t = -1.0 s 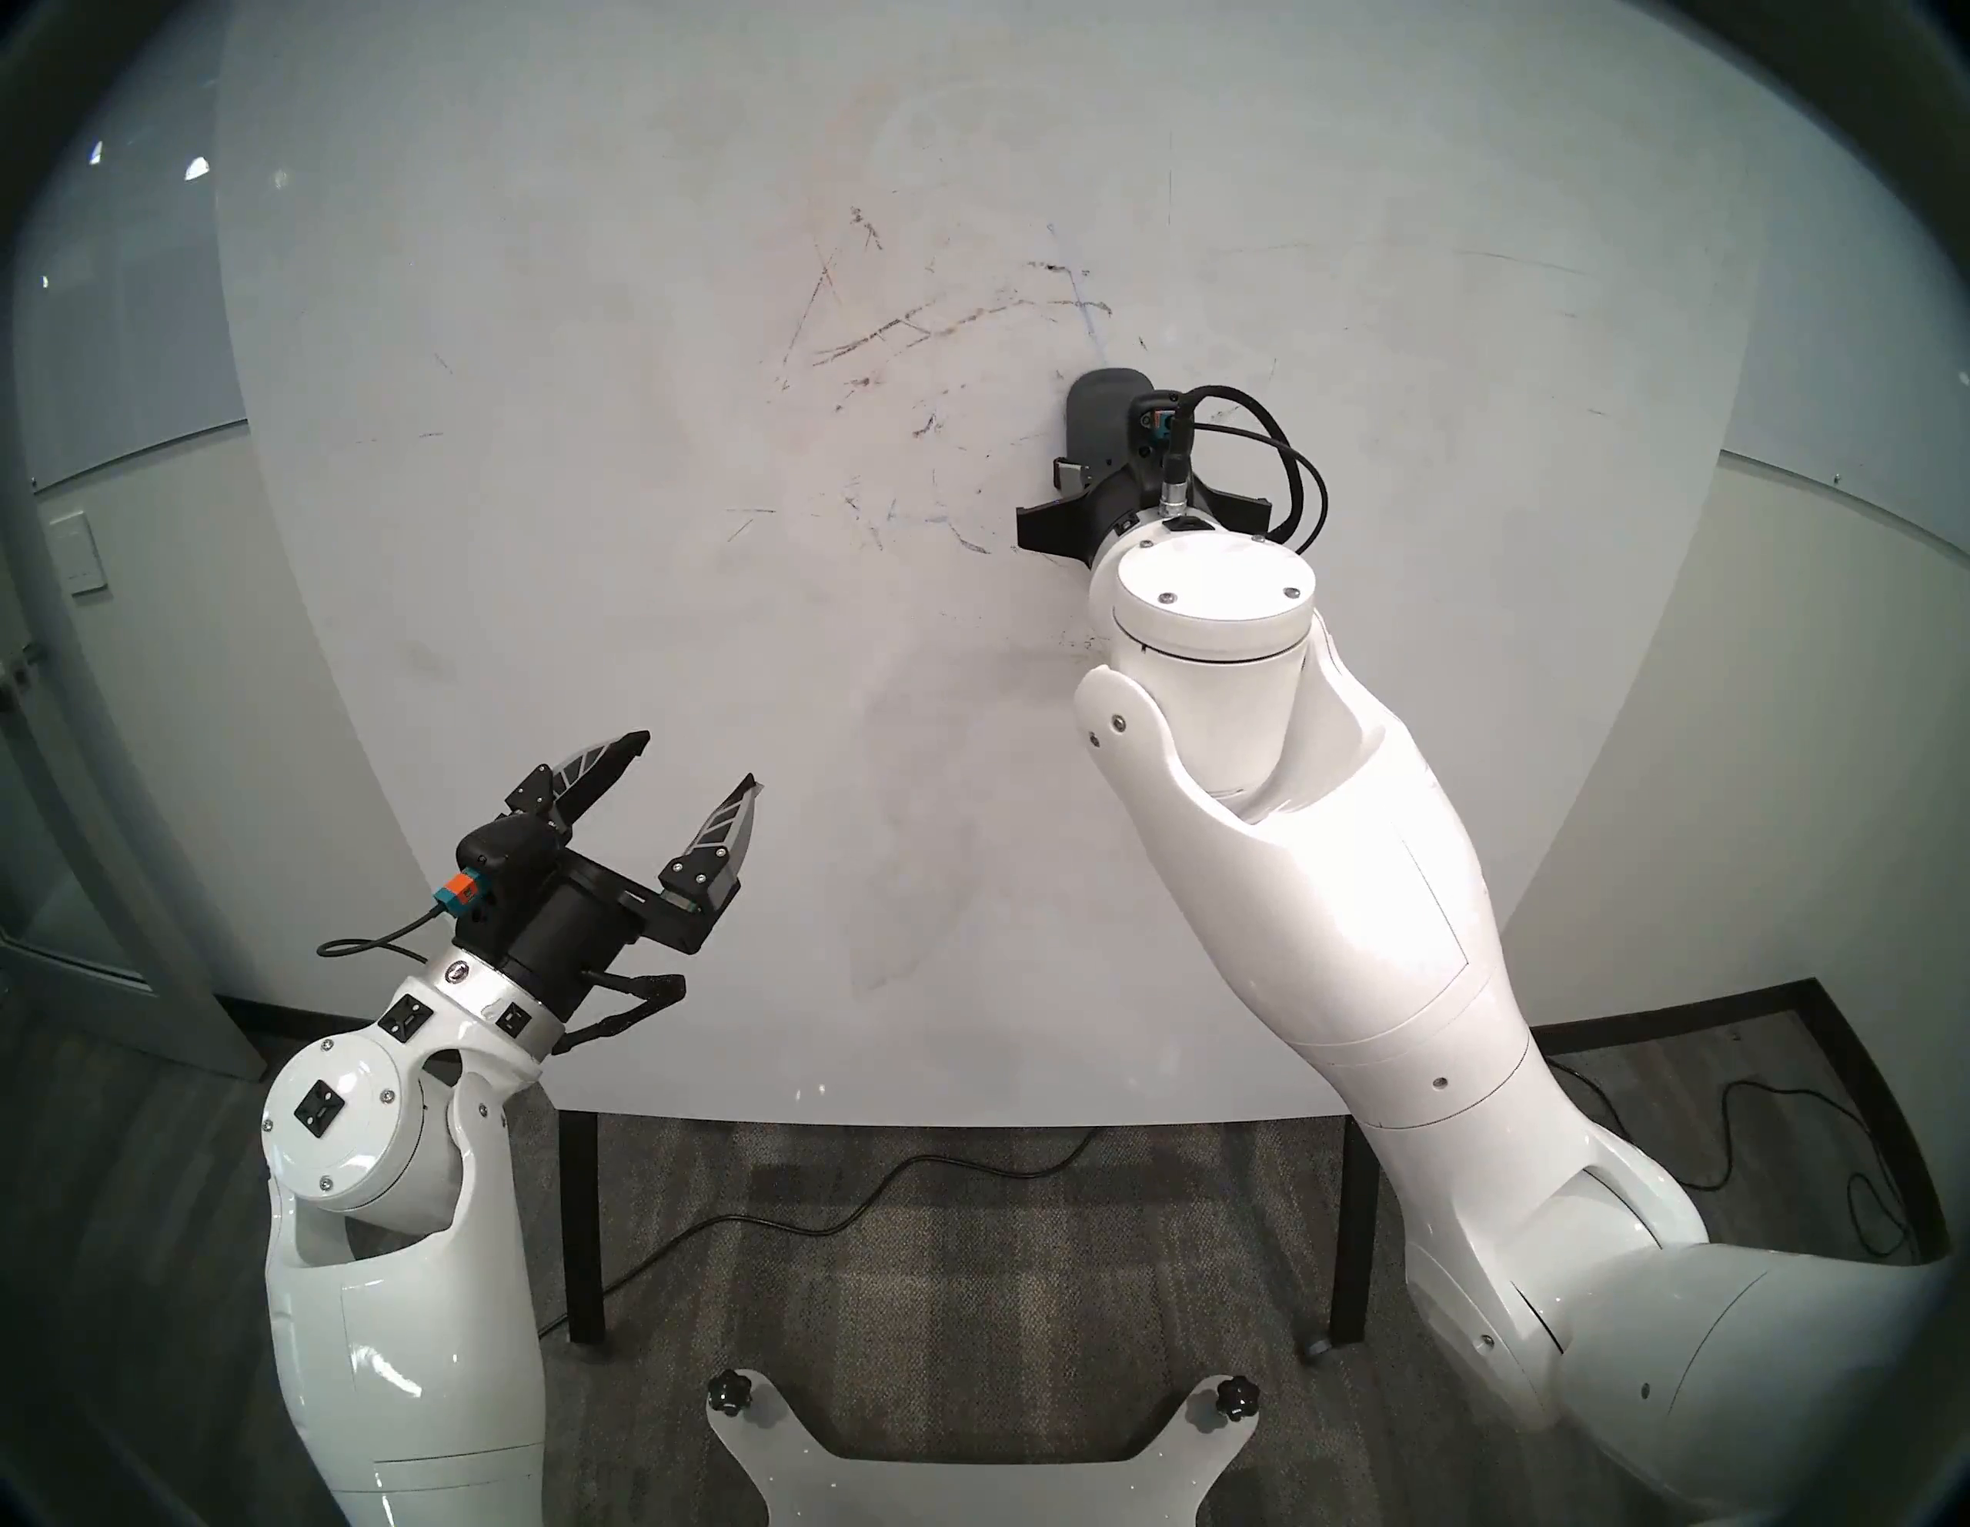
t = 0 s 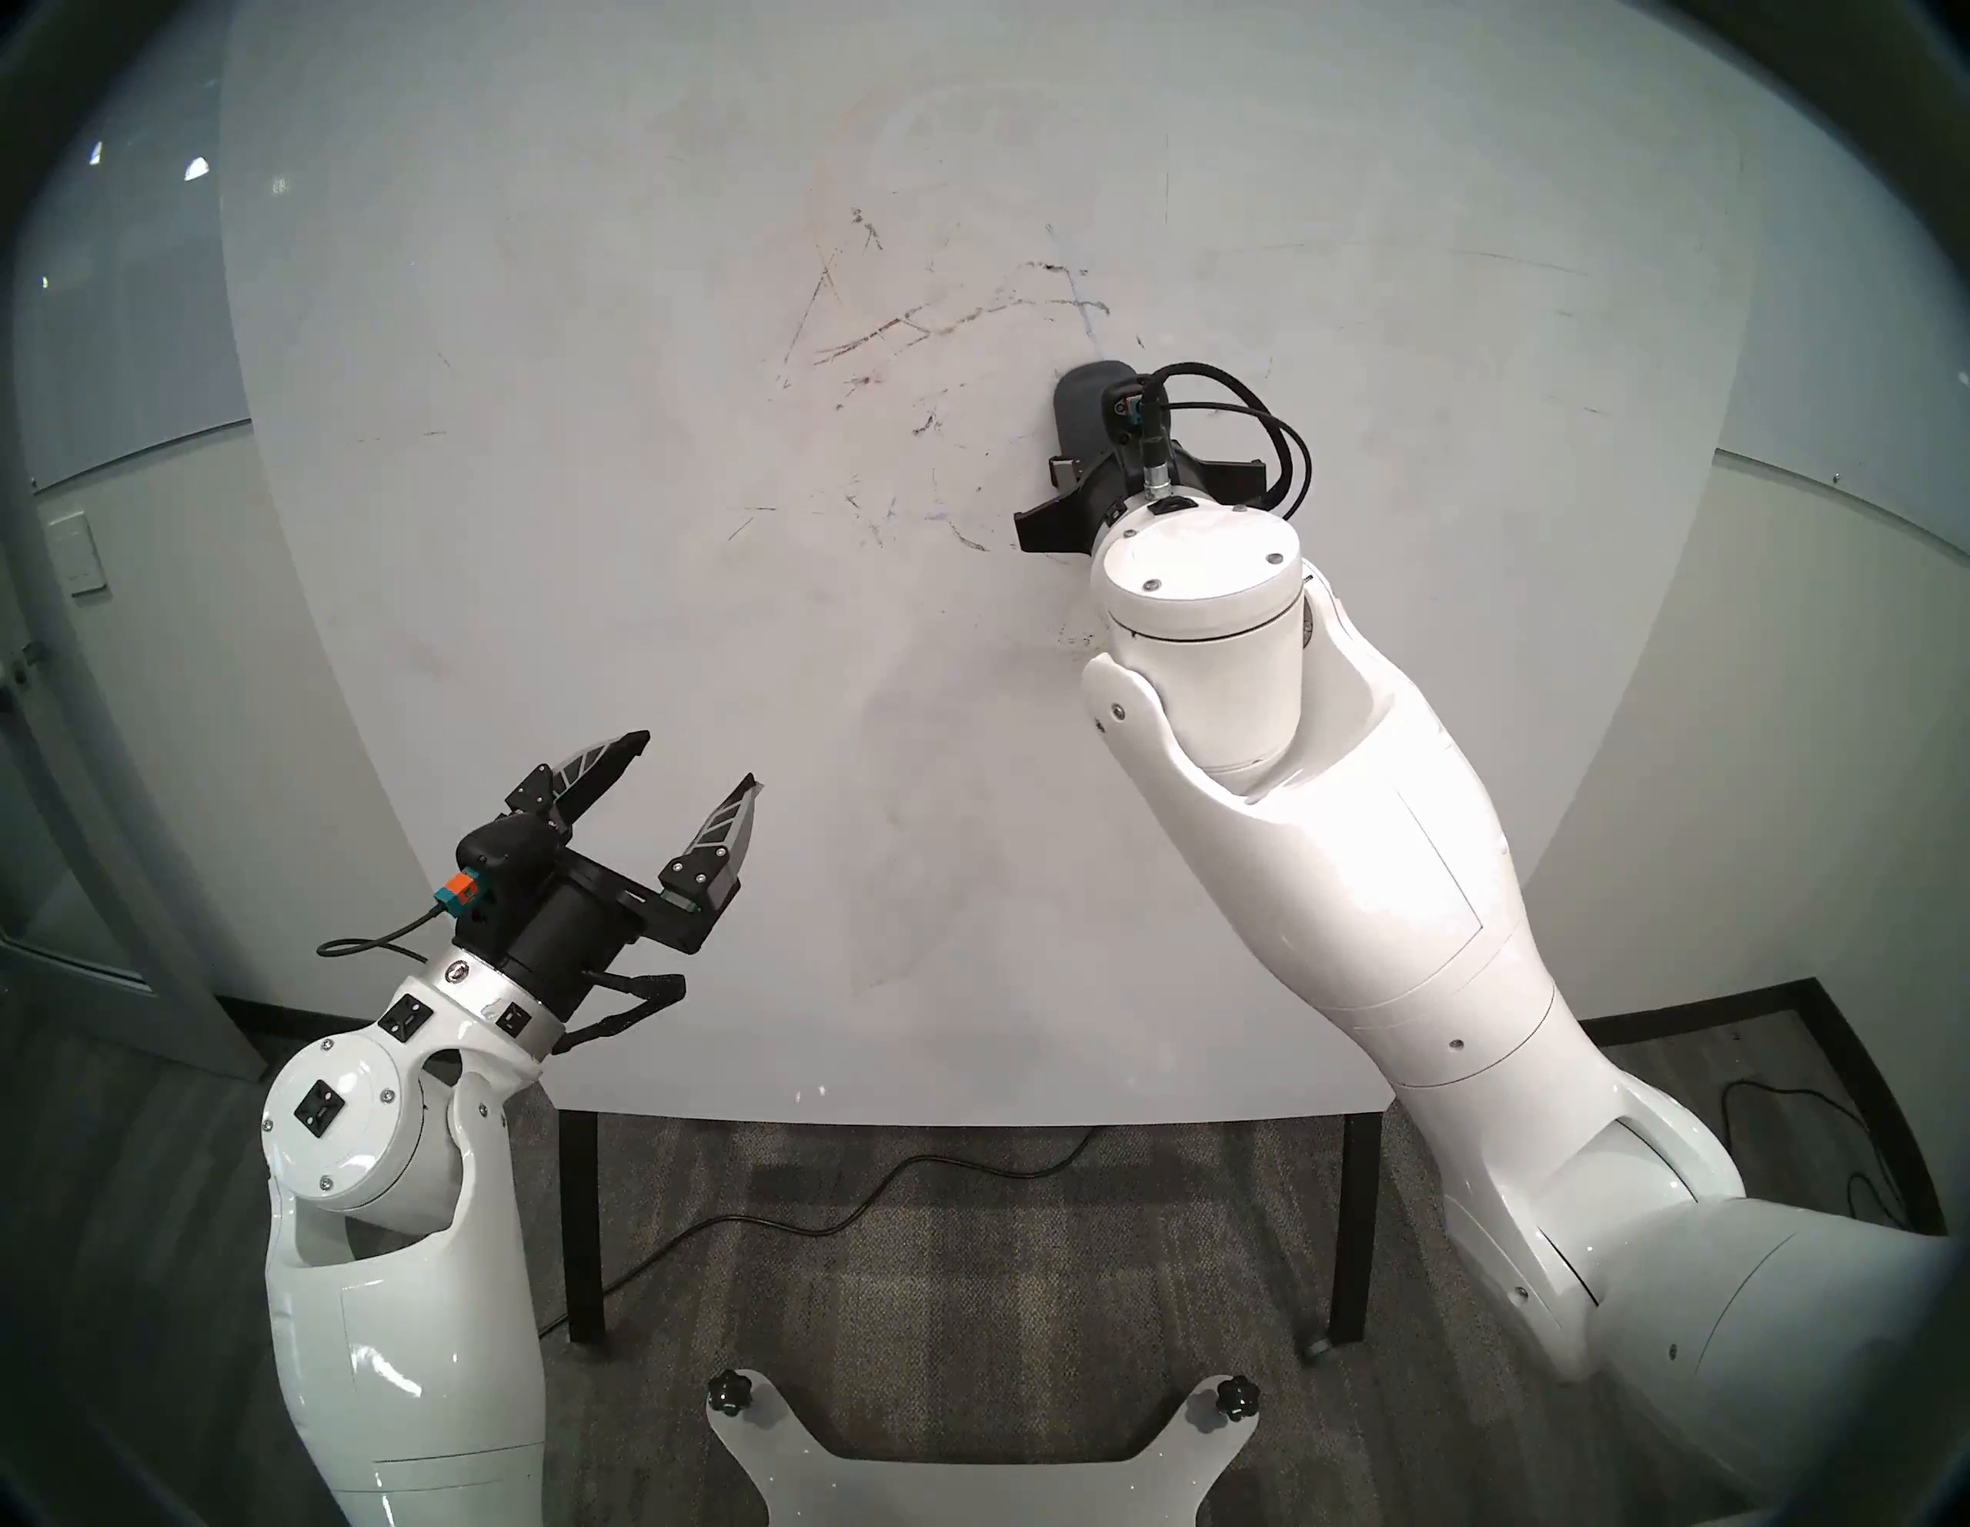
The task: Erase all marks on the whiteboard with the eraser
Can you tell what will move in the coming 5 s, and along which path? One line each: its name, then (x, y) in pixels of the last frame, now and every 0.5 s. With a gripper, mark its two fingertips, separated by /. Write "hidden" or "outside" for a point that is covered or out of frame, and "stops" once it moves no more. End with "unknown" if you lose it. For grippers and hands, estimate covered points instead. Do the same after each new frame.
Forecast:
dark gray whiteboard eraser: (1099, 440) (1097, 365) (1093, 306) (1085, 269) (1088, 267) (1107, 295) (1134, 344) (1154, 415) (1165, 483) (1173, 530) (1180, 550)
robot's right gripper: (1132, 443)/(1102, 449) (1130, 381)/(1099, 387) (1133, 301)/(1100, 306) (1126, 268)/(1093, 275) (1134, 282)/(1101, 287) (1154, 315)/(1121, 319) (1176, 365)/(1144, 368) (1190, 436)/(1160, 438) (1197, 510)/(1167, 512) (1205, 560)/(1177, 562) (1214, 562)/(1186, 562)

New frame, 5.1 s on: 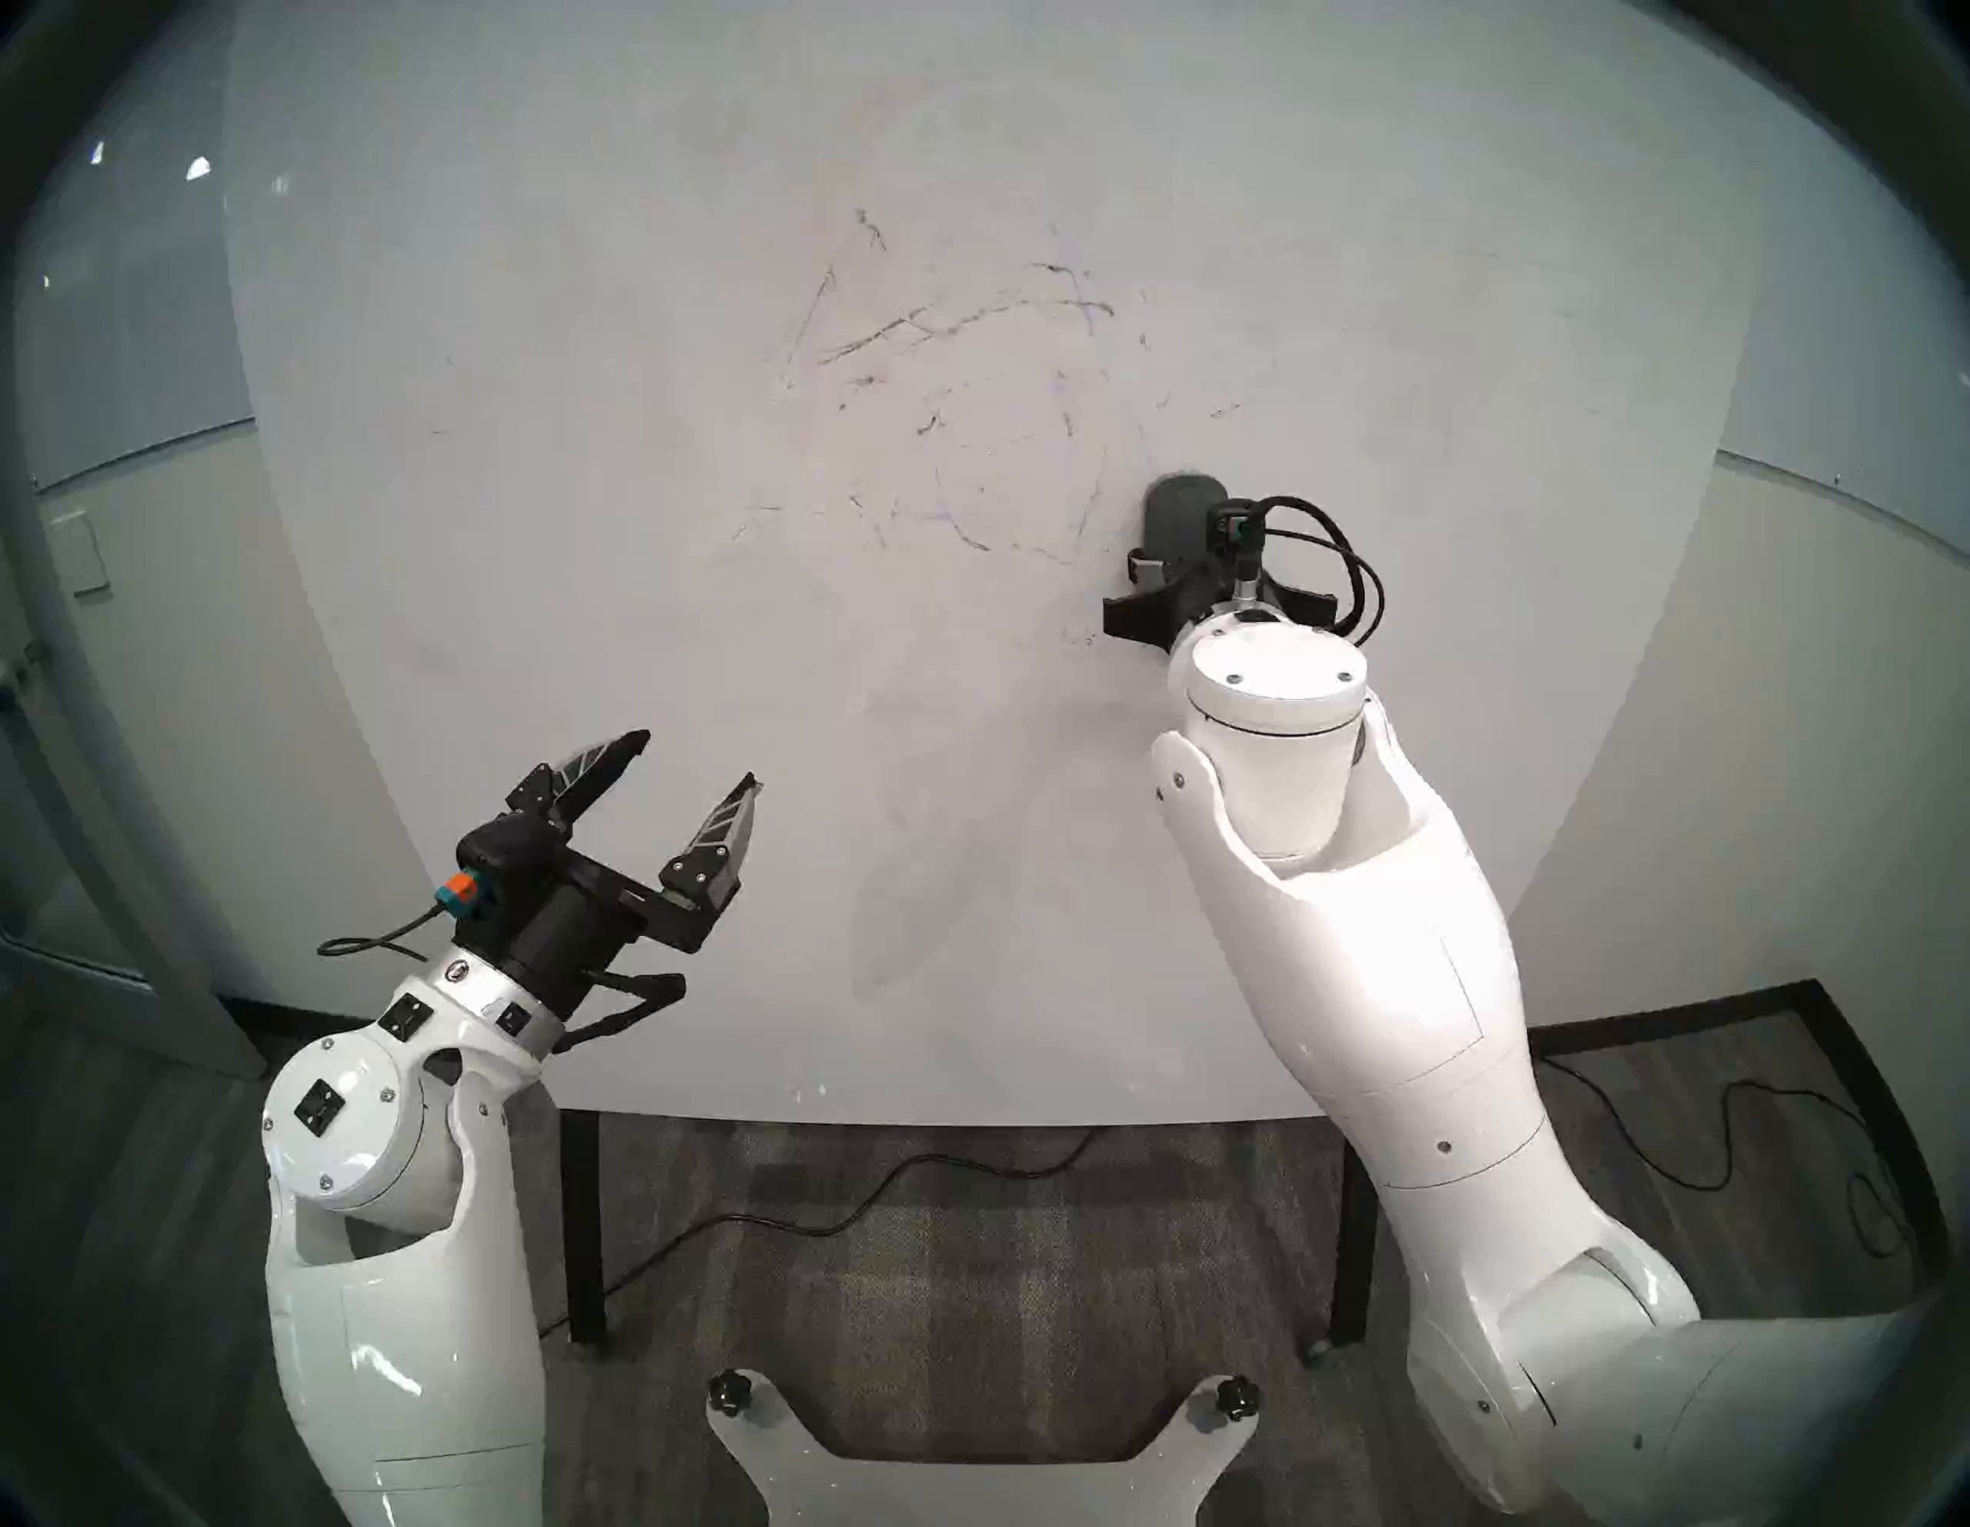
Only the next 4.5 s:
dark gray whiteboard eraser: (1182, 551) (1225, 576) (1250, 582) (1242, 602) (1226, 703) (1222, 727) stops
robot's right gripper: (1217, 563)/(1189, 564) (1263, 583)/(1241, 583) (1287, 588)/(1271, 587) (1310, 593)/(1286, 591) (1331, 610)/(1232, 602) (1338, 610)/(1238, 601) (1453, 635)/(1347, 621) (1449, 683)/(1340, 674) (1400, 720)/(1293, 724) (1394, 748)/(1291, 755)

